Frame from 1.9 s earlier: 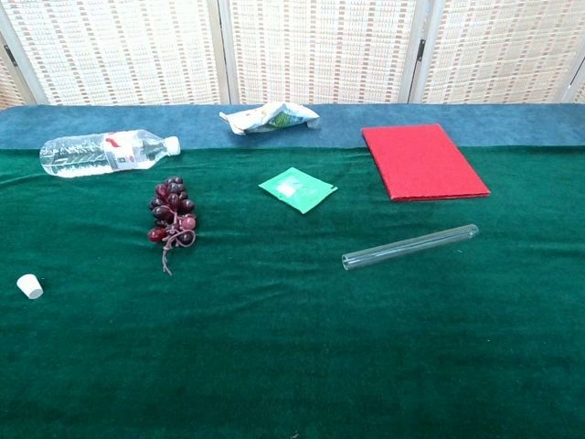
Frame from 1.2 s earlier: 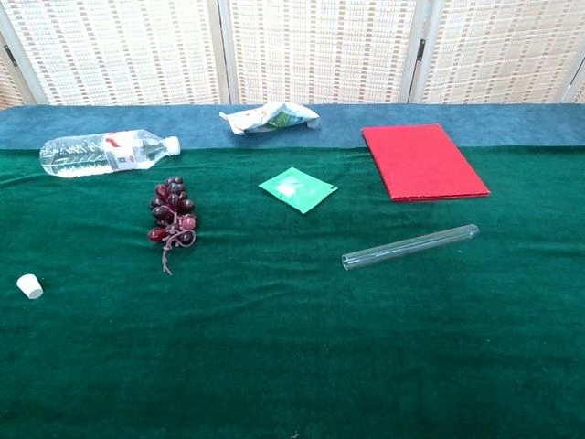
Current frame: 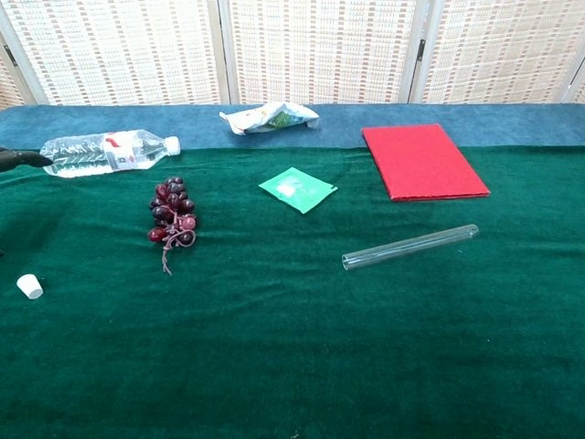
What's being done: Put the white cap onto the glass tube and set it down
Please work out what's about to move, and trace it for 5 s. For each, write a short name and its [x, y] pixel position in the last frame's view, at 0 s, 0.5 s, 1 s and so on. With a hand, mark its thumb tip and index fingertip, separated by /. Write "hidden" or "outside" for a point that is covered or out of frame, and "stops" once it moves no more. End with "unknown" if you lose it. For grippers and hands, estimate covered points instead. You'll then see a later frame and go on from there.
left robot hand: [3, 252]/[52, 163] [19, 263]/[69, 174] [34, 271]/[81, 179] [32, 267]/[80, 177] [35, 274]/[86, 187] [39, 270]/[90, 180] [21, 260]/[74, 162] [9, 256]/[64, 175] [24, 280]/[70, 225] [42, 300]/[69, 271] [29, 303]/[50, 279]

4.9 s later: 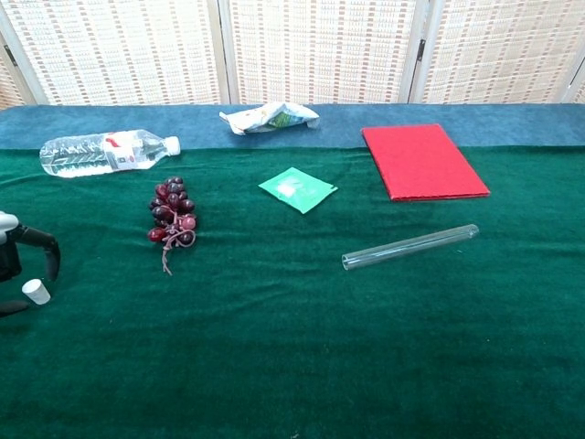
white cap: [36, 292] [36, 292] [36, 291] [34, 265] [25, 244] [18, 242] [17, 246] [13, 248] [13, 250] [11, 251] [12, 235]
glass test tube: [410, 247] [410, 247] [410, 247] [410, 247] [410, 247] [410, 247] [410, 247] [410, 247] [410, 246] [410, 247] [402, 235]
left robot hand: [28, 305]/[51, 279] [30, 299]/[47, 280] [31, 295]/[43, 282] [29, 270]/[39, 256] [20, 250]/[29, 236] [12, 248]/[21, 232] [11, 252]/[20, 236] [7, 254]/[16, 238] [6, 256]/[15, 240] [5, 257]/[14, 241] [5, 241]/[13, 225]
right robot hand: outside outside outside outside [503, 203]/[452, 137] [459, 230]/[417, 183] [416, 254]/[385, 226] [406, 257]/[385, 237] [415, 252]/[398, 237] [417, 253]/[407, 240] [410, 244]/[402, 229]

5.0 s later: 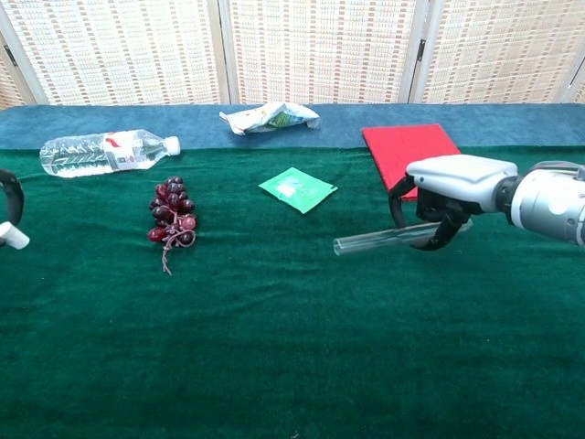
white cap: [12, 235] [50, 180] [89, 134] [115, 126] [136, 122] [139, 127] [139, 129] [140, 131] [139, 138] [170, 184] [229, 250]
glass test tube: [402, 235] [348, 219] [298, 203] [265, 196] [239, 190] [232, 188] [222, 186] [219, 186] [220, 189] [254, 207] [308, 243]
left robot hand: [5, 241]/[13, 225] [43, 185]/[49, 168] [81, 139]/[87, 121] [107, 132]/[112, 111] [126, 128]/[132, 106] [131, 134]/[136, 112] [134, 137]/[139, 116] [139, 140]/[144, 120] [140, 146]/[158, 105] [112, 160]/[149, 69] [66, 167]/[95, 59]
right robot hand: [410, 244]/[402, 229] [357, 234]/[352, 215] [306, 221]/[305, 203] [274, 215]/[274, 197] [249, 210]/[250, 192] [241, 209]/[242, 190] [229, 206]/[231, 188] [224, 205]/[226, 187] [227, 207]/[228, 189] [262, 221]/[262, 203] [314, 252]/[311, 237]

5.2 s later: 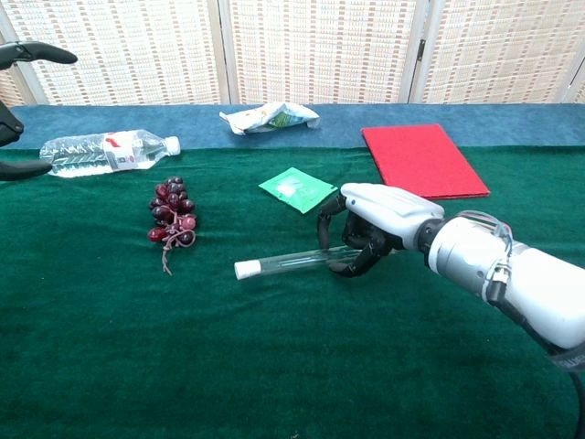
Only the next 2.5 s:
white cap: [248, 269] [273, 303] [277, 307] stops
right robot hand: [329, 265]/[325, 252] [340, 235]/[315, 237] [472, 179]/[422, 146] [581, 135]/[517, 72] outside outside

